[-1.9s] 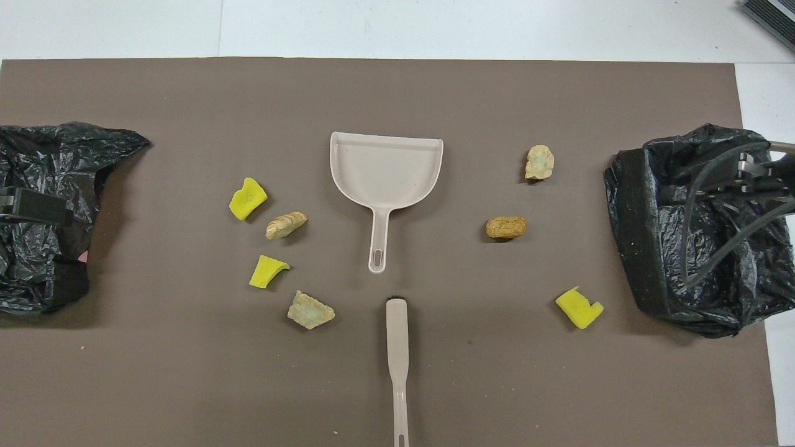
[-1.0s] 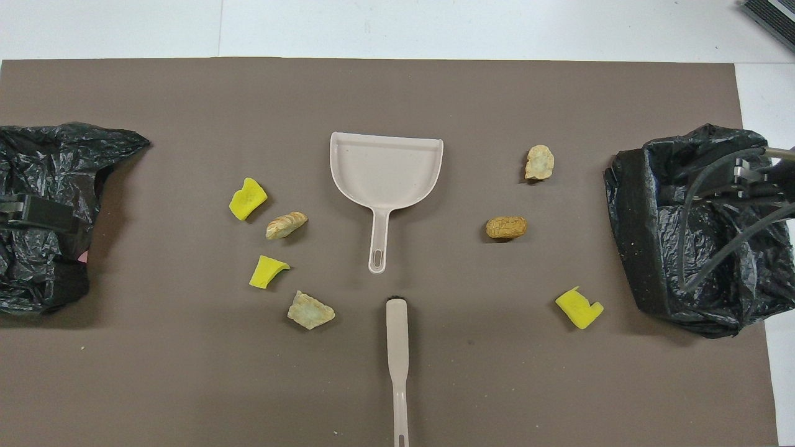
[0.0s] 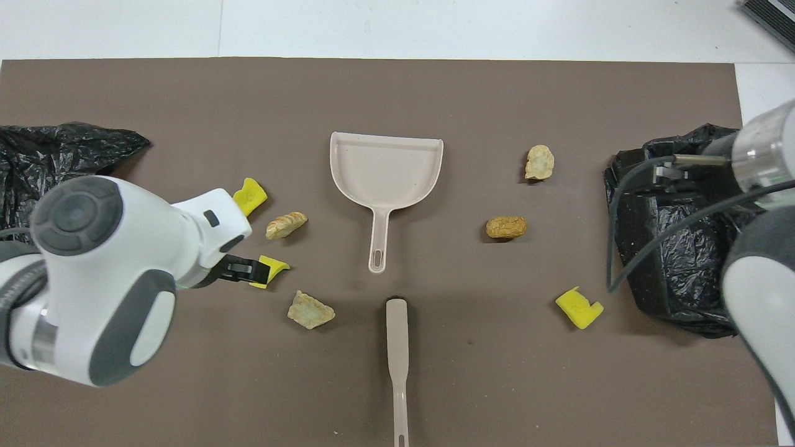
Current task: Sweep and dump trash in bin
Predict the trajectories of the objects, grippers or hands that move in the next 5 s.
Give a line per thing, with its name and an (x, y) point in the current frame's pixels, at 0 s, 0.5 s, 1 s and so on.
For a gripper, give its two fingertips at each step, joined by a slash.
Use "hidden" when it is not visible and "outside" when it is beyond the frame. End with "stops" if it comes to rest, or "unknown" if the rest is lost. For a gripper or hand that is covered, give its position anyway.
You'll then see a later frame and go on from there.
beige dustpan: (385, 183) (385, 183) (385, 183) (385, 183) (385, 183) (383, 182) (378, 175) (371, 159) (370, 164) (385, 180) (397, 204)
beige hand brush: (397, 369) (397, 369) (397, 369) (397, 369) (400, 368) (380, 363) (341, 351) (289, 329) (238, 295) (214, 265) (232, 258)
pale angular bread chunk: (311, 310) (311, 310) (311, 310) (311, 310) (311, 310) (311, 310) (311, 310) hidden (278, 297) stops
robot's left gripper: (257, 274)/(204, 266) (355, 330)/(306, 321) (415, 386)/(367, 378) (426, 411)/(380, 406) (409, 404)/(395, 404) (390, 403)/(377, 402) (350, 386)/(336, 386) (295, 361)/(281, 361) (249, 326)/(234, 327) (212, 295)/(198, 297) (243, 284)/(230, 287)
robot's right gripper: (689, 196)/(620, 190) (530, 193)/(472, 185) (444, 205)/(393, 200) (404, 220)/(357, 220) (399, 226)/(354, 226) (392, 235)/(360, 235) (386, 233)/(371, 233) (397, 212)/(381, 216) (419, 205)/(407, 215) (448, 189)/(443, 203) (460, 199)/(459, 214)

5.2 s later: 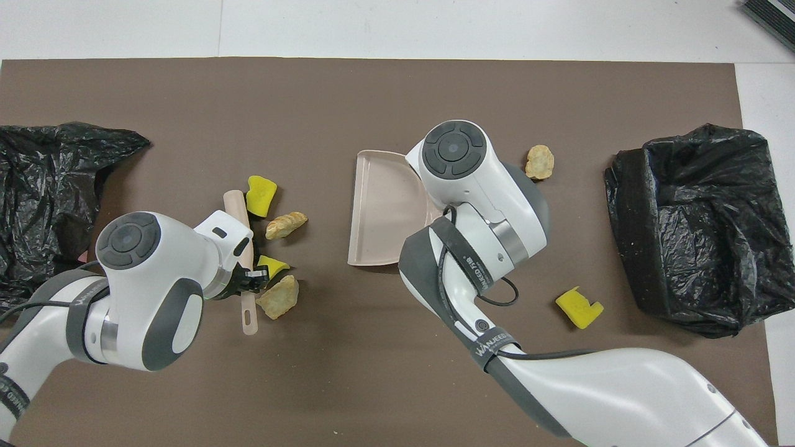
beige dustpan: (399, 212) (402, 228) (402, 231) (401, 233) (400, 233) (399, 233) (399, 233) (399, 233) (399, 233) (408, 219) (452, 199)
beige hand brush: (242, 258) (289, 264) (339, 270) (342, 283) (292, 328) (277, 350) (318, 316) (356, 298) (355, 292) (329, 310) (349, 341)
yellow sponge chunk: (261, 195) (310, 203) (367, 215) (391, 223) (390, 223) (390, 223) (391, 223) (406, 217) (411, 215) (421, 200) (468, 181)
small striped croissant: (286, 225) (316, 233) (370, 249) (398, 256) (397, 256) (397, 256) (398, 256) (398, 255) (398, 255) (406, 244) (449, 229)
yellow sponge wedge: (270, 269) (280, 269) hidden hidden (316, 279) (321, 273) (342, 249) (370, 217) (382, 202) (390, 187) (434, 165)
pale angular bread chunk: (278, 297) (283, 296) hidden hidden hidden (298, 292) (325, 269) (368, 241) (381, 230) (386, 219) (429, 200)
robot's left gripper: (257, 285)/(244, 288) (296, 289)/(284, 292) (373, 306)/(360, 307) (370, 302)/(358, 309) (313, 347)/(300, 356) (297, 372)/(285, 382) (349, 326)/(339, 335) (386, 315)/(373, 318) (368, 317)/(355, 320) (334, 337)/(320, 339) (369, 373)/(355, 375)
robot's right gripper: (462, 204)/(462, 219) (465, 216)/(466, 231) (465, 218)/(466, 233) (464, 219)/(464, 234) (463, 219)/(463, 234) (462, 219)/(463, 234) (462, 219)/(462, 234) (462, 219)/(462, 234) (461, 218)/(462, 234) (464, 212)/(464, 227) (524, 193)/(523, 210)

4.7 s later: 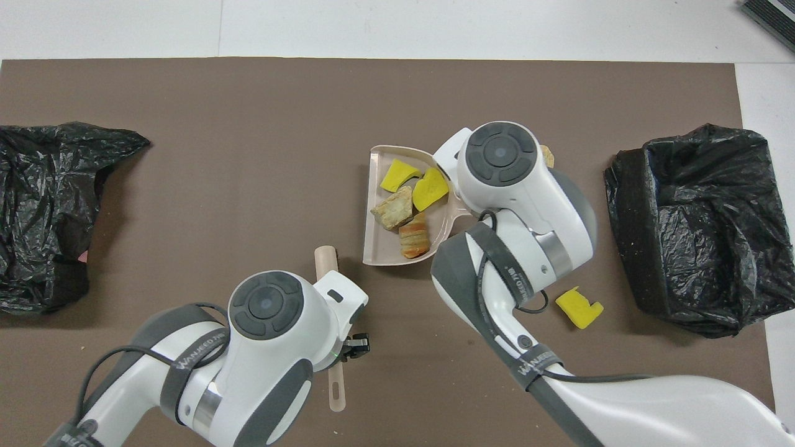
beige dustpan: (415, 209) (482, 191) (595, 195) (702, 199) (758, 216) (755, 238) (754, 243) (773, 233) (763, 211) (675, 189) (572, 141)
beige hand brush: (332, 324) (363, 355) stops
yellow sponge chunk: (430, 190) (498, 174) (611, 176) (718, 179) (779, 195) (762, 224) (731, 237) (721, 236) (718, 235) hidden (718, 235)
small striped croissant: (414, 236) (477, 224) (587, 229) (692, 235) (756, 249) (738, 273) (704, 281) stops
yellow sponge wedge: (399, 175) (463, 156) (573, 159) (677, 164) (738, 182) (716, 212) (682, 217) (679, 216) (679, 216) hidden (679, 216)
pale angular bread chunk: (394, 209) (457, 194) (568, 198) (675, 204) (735, 221) (712, 248) (685, 252) (687, 255) (688, 255) hidden (688, 255)
robot's left gripper: (343, 353)/(329, 355) (375, 383)/(361, 386) (366, 341)/(319, 352) (304, 268)/(255, 283) (214, 226)/(161, 238) (140, 223)/(80, 224) (118, 213)/(52, 213) (111, 220)/(44, 217) stops
robot's right gripper: (485, 200)/(484, 215) (562, 188)/(561, 205) (664, 177)/(663, 195) outside outside outside outside outside outside (767, 201)/(758, 221) (629, 167)/(613, 180)

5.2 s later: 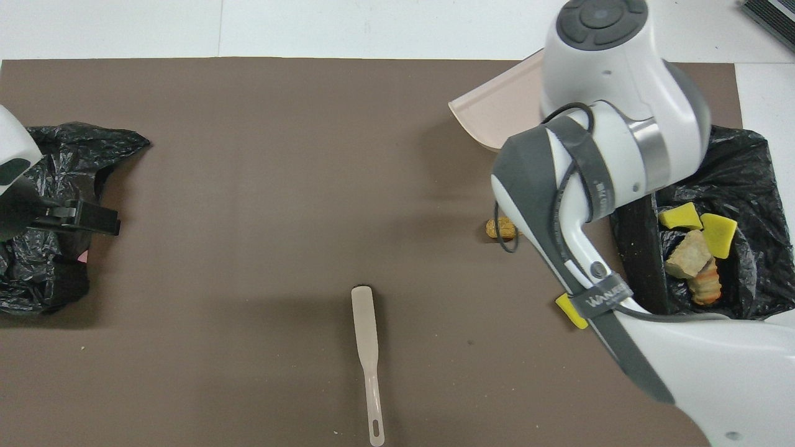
beige dustpan: (523, 114) (438, 133) (384, 146) (367, 161) stops
beige hand brush: (368, 359) (368, 359) (368, 359) (368, 359) (368, 359) (368, 359) (368, 359) (368, 359) (368, 359) (368, 358) (394, 348)
robot's left gripper: (111, 226)/(44, 222) (111, 225)/(43, 222) (109, 225)/(41, 222) (109, 225)/(41, 222) (109, 225)/(41, 222) (109, 225)/(41, 222) (108, 225)/(41, 222) (108, 225)/(41, 222) (109, 225)/(41, 222) (151, 215)/(85, 207) (215, 199)/(156, 186)
robot's right gripper: (566, 161)/(549, 169) (433, 184)/(417, 185) (380, 199)/(364, 197) (370, 212)/(354, 211) (385, 212)/(346, 211) (397, 210)/(343, 210) (415, 321)/(357, 326) (407, 365)/(357, 371) (394, 399)/(346, 406) (387, 407)/(358, 411) (387, 397)/(373, 397)

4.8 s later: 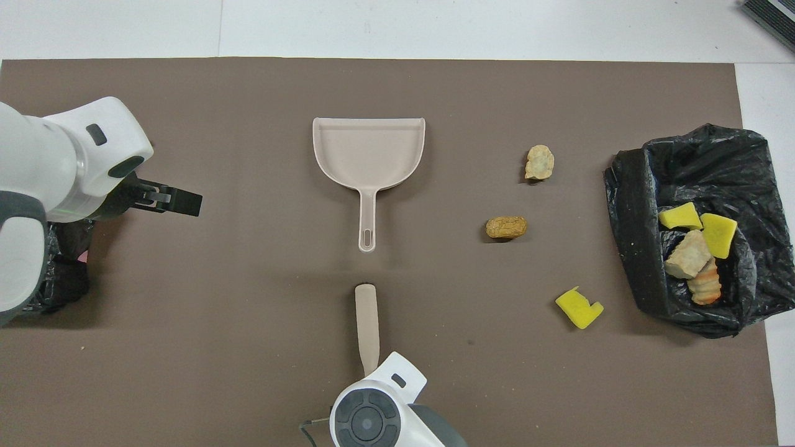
beige dustpan: (369, 166) (369, 166) (369, 166) (369, 166) (370, 163) (366, 165) (362, 186) (371, 209) (389, 228) (396, 234) (397, 240)
beige hand brush: (369, 358) (431, 334) (553, 336) (612, 342) (603, 352) (573, 333) (526, 293) (498, 276) (461, 288) (438, 286) (461, 235)
brown nugget: (506, 227) (506, 227) (506, 227) (506, 227) (506, 227) (506, 227) (506, 225) (494, 216) (469, 211) (462, 214) (460, 216)
notched yellow sponge piece: (579, 308) (579, 308) (579, 308) (579, 308) (579, 308) (553, 295) (512, 259) (487, 240) (447, 245) (417, 253) (402, 247)
robot's left gripper: (191, 204)/(130, 193) (272, 197)/(216, 186) (358, 206)/(309, 202) (388, 217)/(342, 215) (379, 218)/(356, 216) (361, 218)/(347, 214) (328, 240)/(315, 229) (321, 241)/(313, 227) (336, 255)/(331, 240) (341, 259)/(337, 244) (340, 265)/(336, 250)
robot's right gripper: (380, 406)/(367, 408) (433, 386)/(419, 384) (542, 389)/(528, 382) (597, 393)/(583, 385) (594, 409)/(581, 401) (553, 385)/(541, 379) (508, 327)/(497, 321) (486, 315)/(475, 309) (451, 336)/(439, 331) (430, 339)/(417, 337) (467, 279)/(454, 278)

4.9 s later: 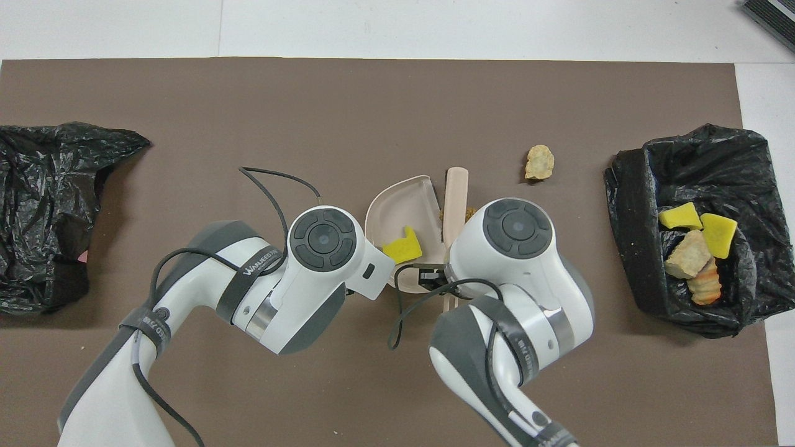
beige dustpan: (396, 240) (398, 244) (400, 247) (401, 249) (401, 250) (399, 248) (391, 237) (369, 223) (319, 202) (243, 187) (150, 193)
beige hand brush: (452, 240) (520, 205) (569, 185) (527, 201) (456, 239) (450, 246) (453, 265) (445, 288) (423, 318) (404, 345) (394, 360)
pale round pastry piece: (539, 163) (541, 163) (551, 163) (514, 181) (439, 216) (416, 231) (416, 227) (397, 217) (344, 199) (269, 187) (176, 196)
brown nugget: (460, 216) (460, 216) (460, 216) (460, 216) (432, 244) (406, 253) (402, 249) (380, 239) (324, 221) (245, 211) (149, 221)
notched yellow sponge piece: (402, 247) (402, 250) (402, 252) (404, 255) (404, 256) (383, 247) (378, 239) (355, 227) (300, 207) (223, 192) (129, 196)
robot's left gripper: (341, 264)/(337, 249) (341, 271)/(336, 256) (339, 276)/(334, 261) (341, 281)/(336, 267) (343, 283)/(336, 269) (342, 278)/(337, 263) (337, 264)/(332, 249) (311, 247)/(307, 232) (246, 226)/(243, 211) (161, 205)/(159, 187) (54, 208)/(54, 190)
robot's right gripper: (456, 288)/(443, 287) (539, 231)/(526, 231) (581, 224)/(568, 226) (550, 236)/(538, 239) (478, 286)/(466, 290) (465, 294)/(453, 297) (480, 307)/(466, 310) (457, 351)/(443, 352) (430, 377)/(416, 378) (406, 404)/(392, 405) (409, 410)/(396, 411)

